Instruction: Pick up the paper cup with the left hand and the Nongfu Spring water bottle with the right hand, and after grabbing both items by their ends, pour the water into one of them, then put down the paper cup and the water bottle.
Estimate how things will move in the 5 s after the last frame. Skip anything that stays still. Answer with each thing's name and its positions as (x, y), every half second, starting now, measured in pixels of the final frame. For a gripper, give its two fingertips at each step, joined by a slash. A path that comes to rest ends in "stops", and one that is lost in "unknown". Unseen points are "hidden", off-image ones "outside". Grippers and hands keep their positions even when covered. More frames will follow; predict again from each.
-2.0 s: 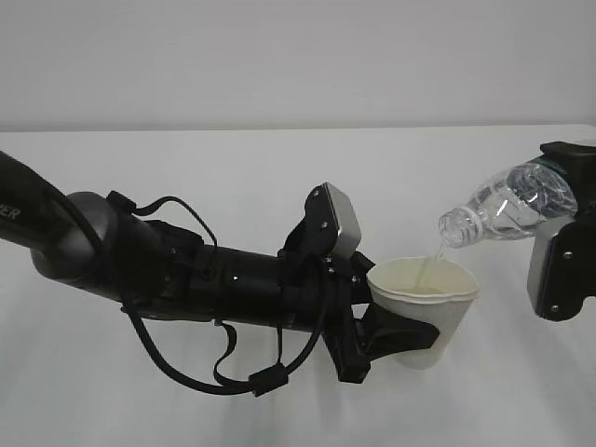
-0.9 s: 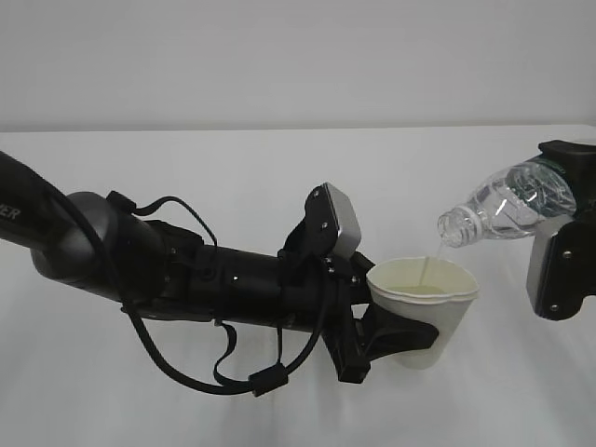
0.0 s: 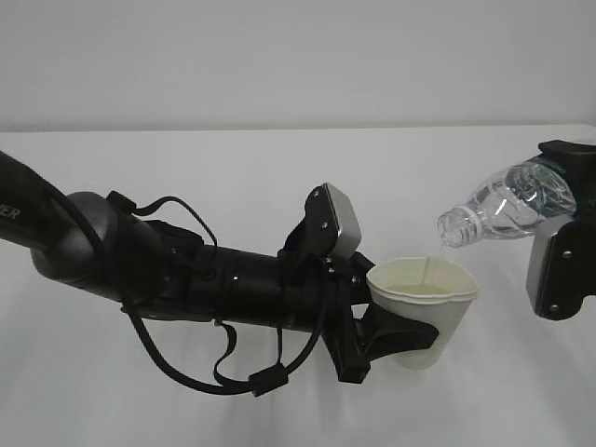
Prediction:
white paper cup: (422, 311) (422, 311) (422, 311) (422, 310) (422, 309) (421, 304) (420, 300) (419, 297) (418, 290) (415, 280) (410, 269)
clear water bottle with green label: (542, 195) (542, 196) (542, 195) (541, 192) (543, 190) (547, 170) (561, 141) (580, 116) (582, 114) (568, 132) (549, 156)
robot's left gripper: (418, 290)/(435, 322) (418, 290)/(435, 322) (418, 290)/(435, 322) (418, 290)/(434, 321) (417, 288)/(434, 319) (416, 283)/(434, 313) (416, 280)/(434, 310) (415, 277)/(433, 307) (413, 268)/(431, 299) (415, 257)/(433, 288) (405, 248)/(423, 278)
robot's right gripper: (537, 190)/(542, 149) (536, 192)/(542, 151) (534, 194)/(543, 152) (531, 198)/(544, 155) (533, 196)/(551, 154) (533, 181)/(560, 140) (533, 161)/(571, 125) (540, 126)/(586, 102) (540, 120)/(586, 107) (517, 148)/(559, 138) (496, 183)/(535, 175)

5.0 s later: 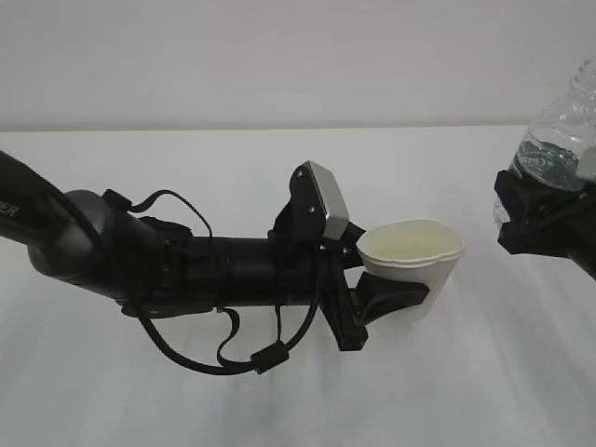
white paper cup: (410, 268) (373, 245) stops
clear water bottle with green label: (548, 158) (517, 170) (502, 178) (488, 185) (480, 187) (478, 188) (475, 193) (476, 202) (476, 204) (477, 206) (476, 209)
robot's left gripper: (402, 247)/(420, 277) (367, 228)/(385, 254) stops
robot's right gripper: (495, 184)/(533, 175) (467, 194)/(501, 186) (447, 212)/(478, 205) (442, 212)/(473, 206) (438, 210)/(468, 204) (438, 209)/(468, 203) (437, 216)/(467, 210) (437, 228)/(467, 222) stops

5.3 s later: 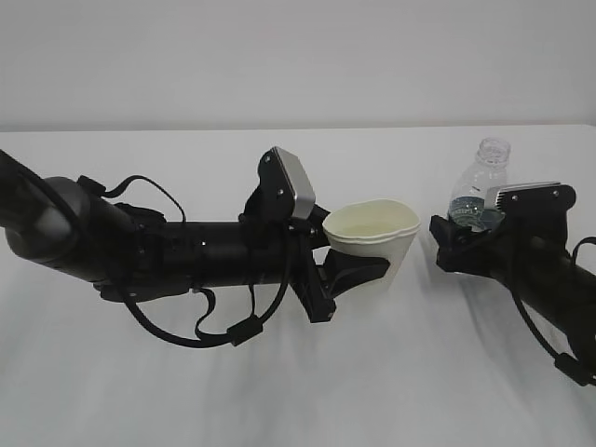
white paper cup: (372, 245) (371, 245) (363, 243) (358, 239) (299, 219) (245, 206) (202, 192) (164, 202) (134, 212) stops
robot's left gripper: (366, 228)/(383, 254) (366, 228)/(383, 254) (355, 228)/(373, 251) (351, 224)/(370, 246) (289, 206)/(308, 221) (235, 198)/(255, 210) (195, 185)/(215, 196) (144, 194)/(167, 201) (126, 211)/(151, 217) (121, 208)/(147, 213) (116, 210)/(141, 215)
robot's right gripper: (431, 230)/(472, 222) (433, 247)/(475, 240) (445, 244)/(488, 236) (460, 252)/(506, 244) (458, 249)/(504, 241) stops

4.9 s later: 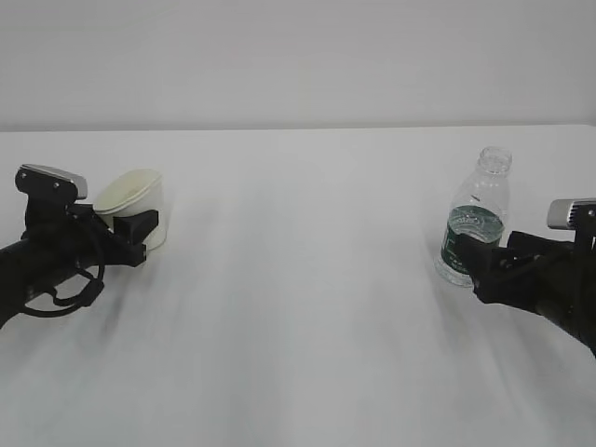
robot's left gripper: (119, 209)/(144, 214) (119, 208)/(143, 214) (117, 208)/(148, 216) (115, 208)/(149, 216) (114, 208)/(151, 217) (118, 209)/(154, 218) (115, 208)/(158, 219) (115, 219)/(157, 231) (107, 220)/(151, 231) (88, 226)/(134, 235) (96, 242)/(141, 251)
robot's right gripper: (456, 248)/(501, 243) (455, 249)/(500, 243) (455, 249)/(500, 243) (455, 249)/(500, 243) (455, 249)/(500, 243) (455, 249)/(500, 243) (455, 249)/(500, 243) (455, 249)/(500, 243) (449, 252)/(492, 245) (442, 230)/(484, 223) (469, 174)/(514, 168)

